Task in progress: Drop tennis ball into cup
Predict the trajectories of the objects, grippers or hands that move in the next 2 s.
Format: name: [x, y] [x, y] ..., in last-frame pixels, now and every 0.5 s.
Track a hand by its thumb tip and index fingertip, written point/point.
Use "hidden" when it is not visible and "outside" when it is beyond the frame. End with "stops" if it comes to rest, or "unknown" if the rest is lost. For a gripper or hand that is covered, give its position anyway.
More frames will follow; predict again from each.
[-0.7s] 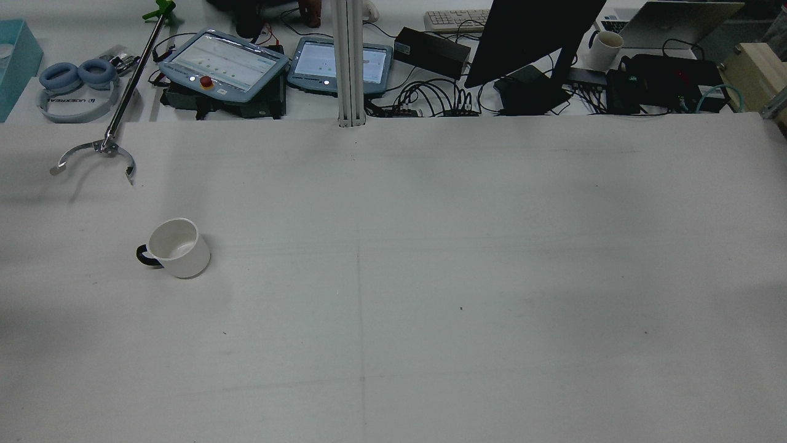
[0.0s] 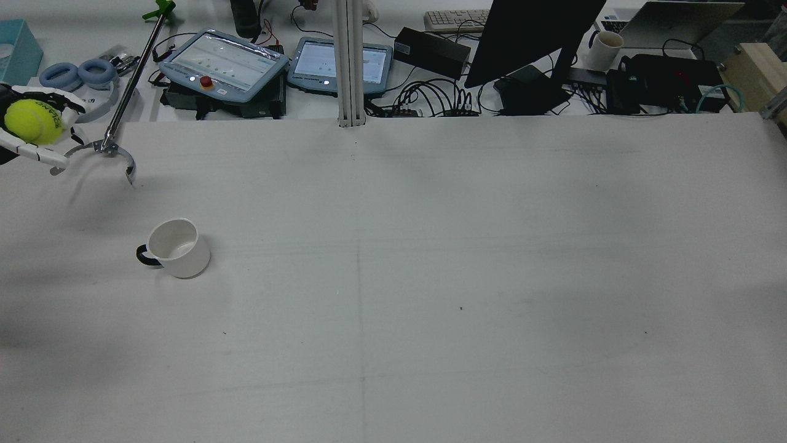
yellow tennis ball: [33, 121] [108, 178] [138, 207] [182, 247] [181, 245]
robot hand: [65, 162]/[84, 111] [125, 207]/[161, 167] [139, 218]/[179, 172] [140, 215]/[180, 156] [130, 198]/[160, 131]

